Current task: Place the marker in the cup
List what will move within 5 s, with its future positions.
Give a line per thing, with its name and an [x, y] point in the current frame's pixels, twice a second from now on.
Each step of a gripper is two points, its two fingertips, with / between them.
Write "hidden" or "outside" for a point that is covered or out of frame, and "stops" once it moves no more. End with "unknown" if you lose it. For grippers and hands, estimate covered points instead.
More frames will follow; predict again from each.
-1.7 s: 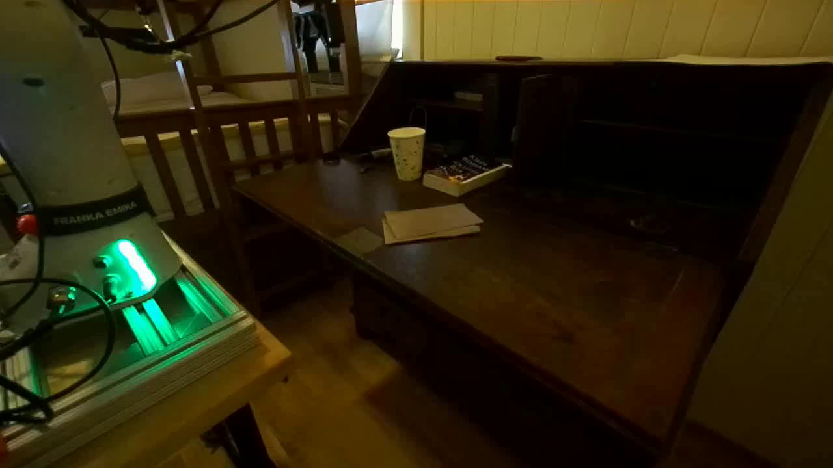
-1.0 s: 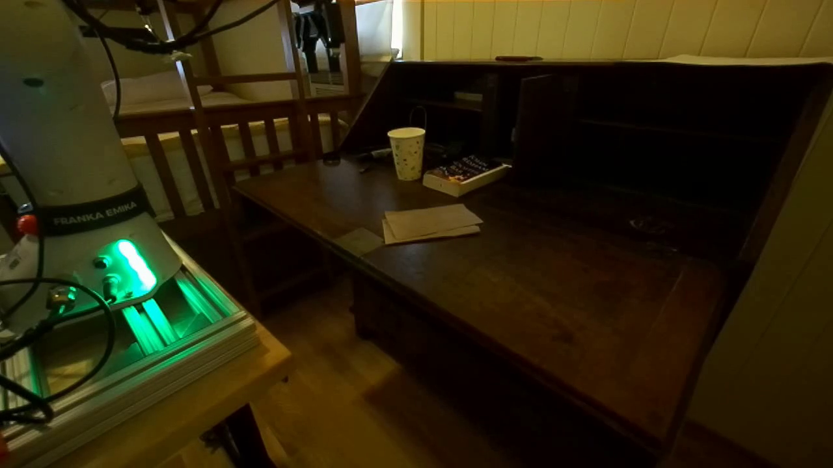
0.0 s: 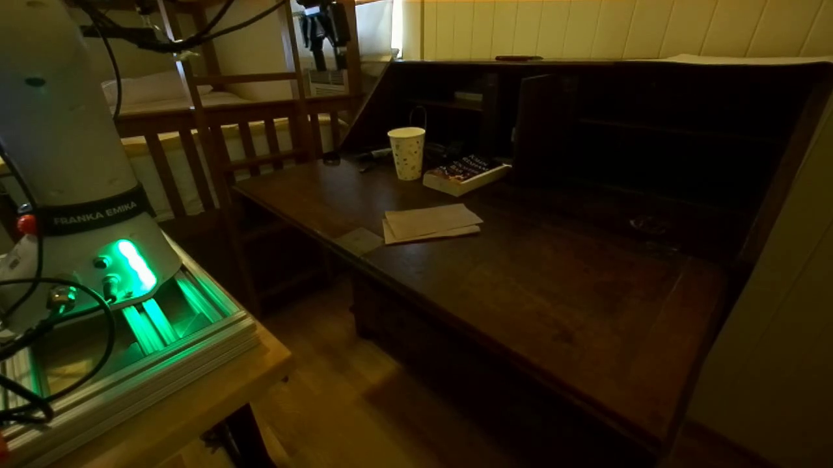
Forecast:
marker: [375, 155] [375, 155] [375, 155] [375, 155] [375, 155] [375, 155] [374, 155] [374, 155] [358, 153] [330, 157] [326, 148]
gripper: [343, 70]/[324, 71] [353, 87]/[339, 90] [359, 98]/[345, 102] [365, 135]/[350, 137] [370, 141]/[355, 143] [376, 151]/[361, 152] [376, 155]/[363, 156] [374, 156]/[370, 156] [359, 155]/[355, 154] [323, 159]/[319, 157] [323, 154]/[320, 153]

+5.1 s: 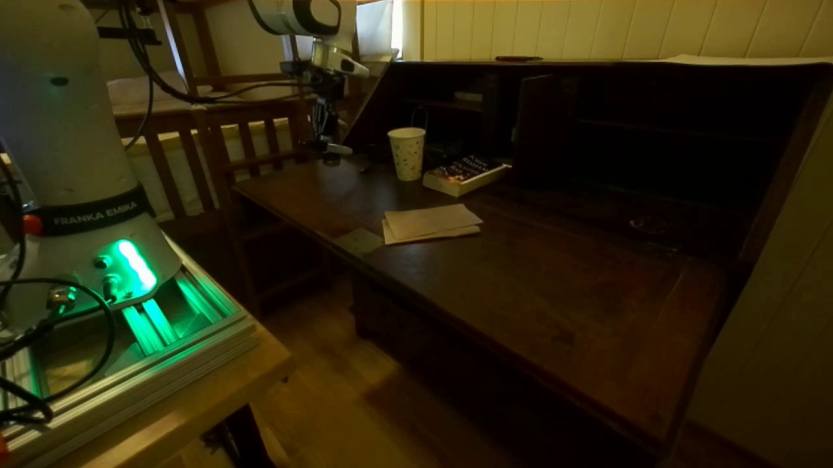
marker: [327, 147] [340, 107] [350, 85] [359, 70] [364, 62] [370, 65] [381, 71] [390, 88] [394, 102] [397, 114] [405, 121]
gripper: [324, 150]/[322, 148] [333, 104]/[332, 102] [347, 94]/[347, 90] [356, 74]/[358, 69] [357, 68]/[360, 61] [357, 68]/[362, 62] [375, 70]/[381, 64] [382, 91]/[389, 87] [384, 97]/[390, 94] [388, 113]/[394, 110] [396, 118]/[402, 115]

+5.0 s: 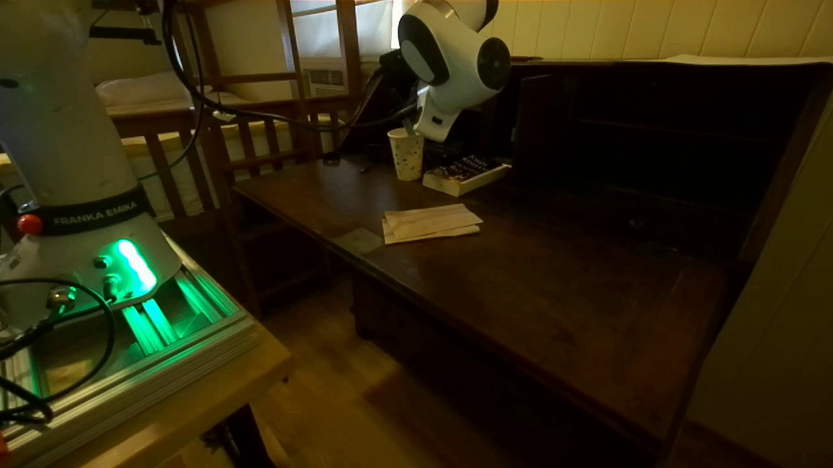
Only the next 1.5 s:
marker: [405, 121] [406, 132] [407, 143] [407, 151]
gripper: [396, 118]/[402, 115] [391, 120]/[407, 114] [384, 116]/[414, 105] [354, 104]/[381, 88]

